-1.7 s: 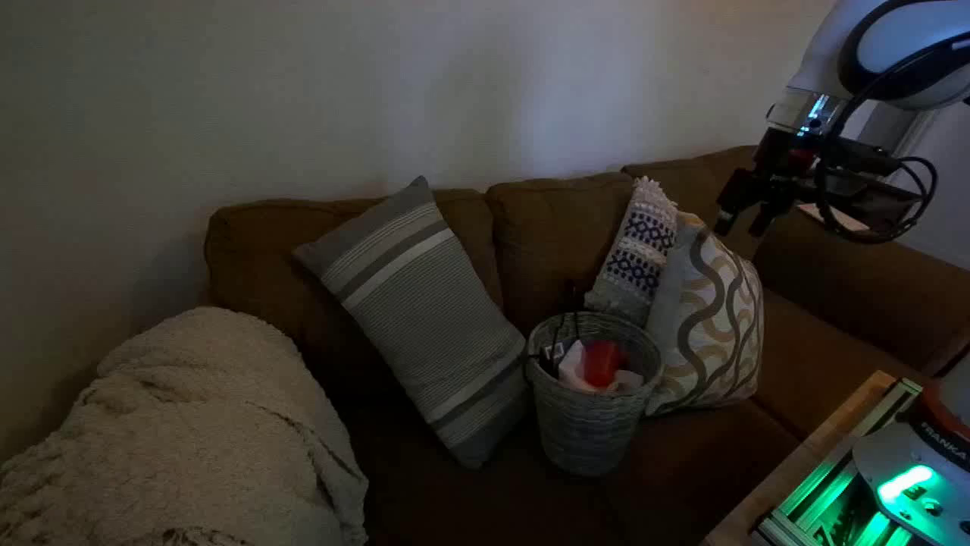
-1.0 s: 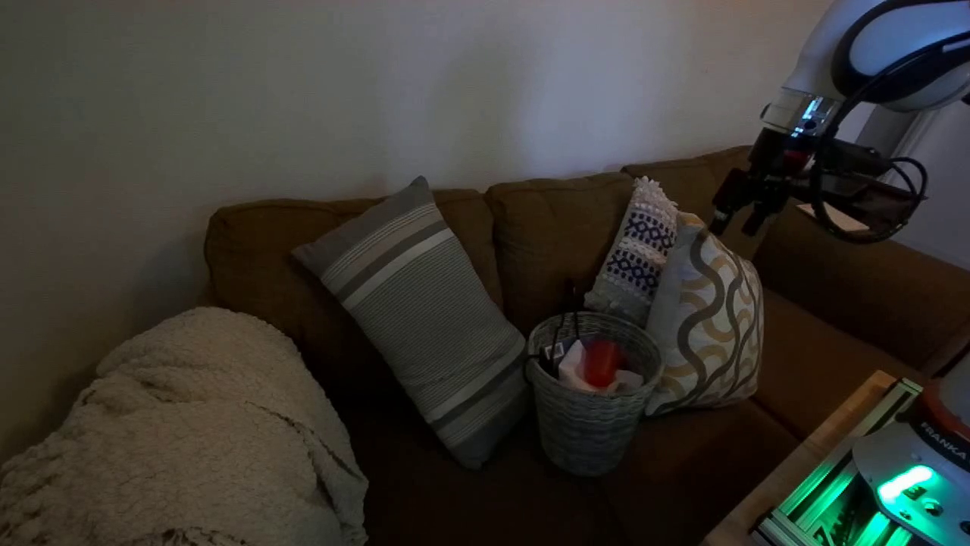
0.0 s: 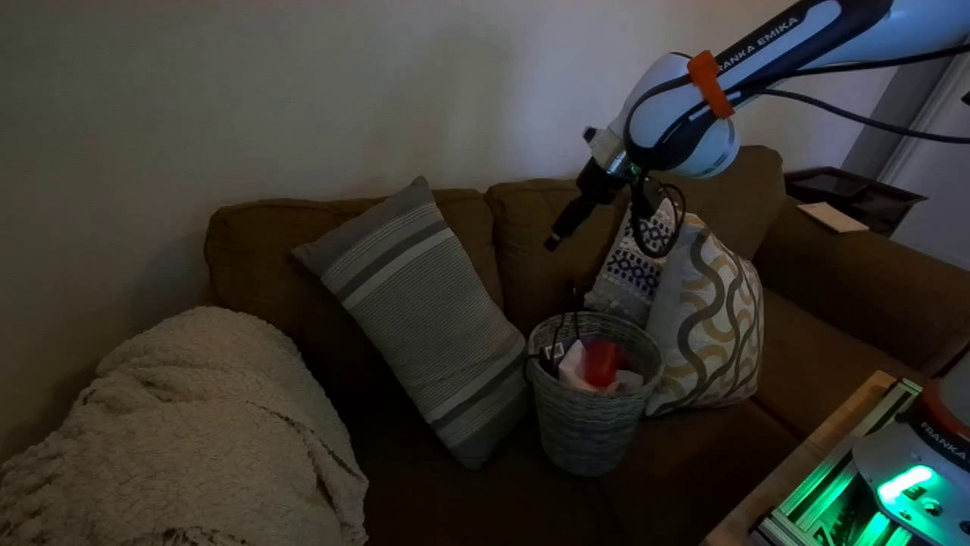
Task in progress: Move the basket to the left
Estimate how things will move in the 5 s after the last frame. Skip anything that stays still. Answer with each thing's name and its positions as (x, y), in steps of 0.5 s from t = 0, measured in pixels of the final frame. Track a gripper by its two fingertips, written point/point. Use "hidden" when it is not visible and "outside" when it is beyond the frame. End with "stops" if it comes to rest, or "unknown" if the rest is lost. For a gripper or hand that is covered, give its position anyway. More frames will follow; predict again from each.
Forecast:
gripper: (563, 235)/(549, 249) (560, 233)/(544, 246) (535, 248)/(517, 260) (488, 254)/(469, 262) (489, 262)/(475, 272) (517, 266)/(519, 275) (525, 277)/(536, 286) (523, 297)/(550, 310) (523, 318)/(559, 331) (545, 304)/(583, 313) (518, 304)/(558, 312)

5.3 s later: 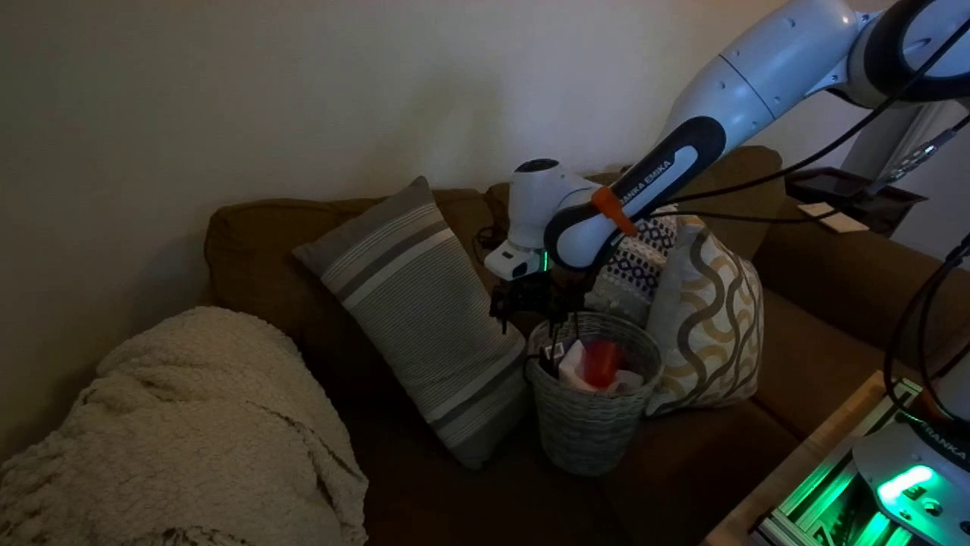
gray wicker basket: (591, 391) (588, 391) (587, 391) (587, 391) (587, 392) (587, 395) (586, 392) (571, 399) (529, 429) (493, 437) (452, 469)
wavy patterned pillow: (703, 323) (702, 323) (700, 325) (700, 325) (700, 327) (699, 329) (698, 328) (690, 333) (677, 340) stops
gripper: (506, 331)/(548, 333) (495, 356)/(536, 354) (494, 350)/(534, 346) (491, 342)/(531, 340) (499, 365)/(536, 361) (520, 390)/(538, 383) (535, 378)/(539, 376) (531, 376)/(535, 373) (486, 399)/(492, 396) (436, 415)/(442, 411) (400, 434)/(407, 430)

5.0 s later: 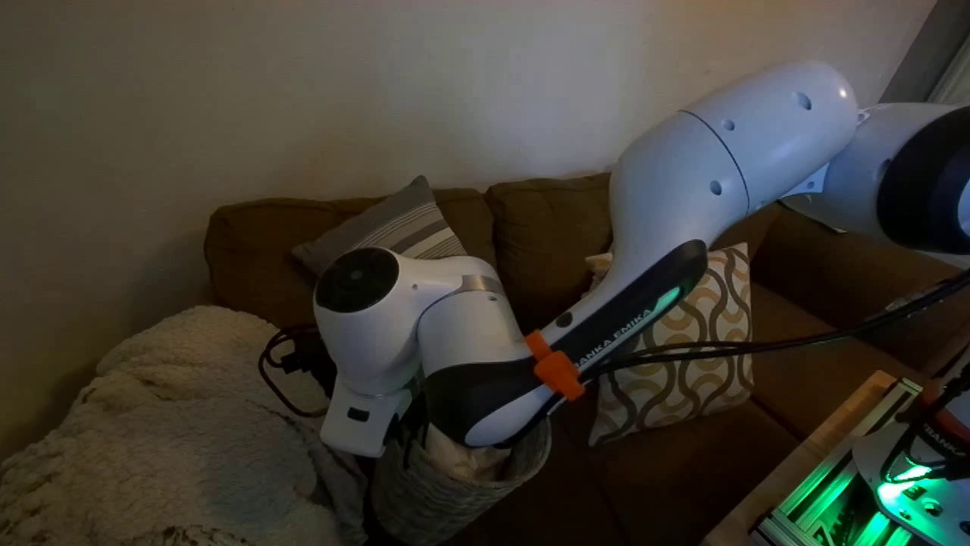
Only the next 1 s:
gray wicker basket: (452, 469) (451, 491) (437, 492)
gripper: (400, 434)/(407, 430) (406, 475)/(412, 471) (373, 453)/(401, 434)

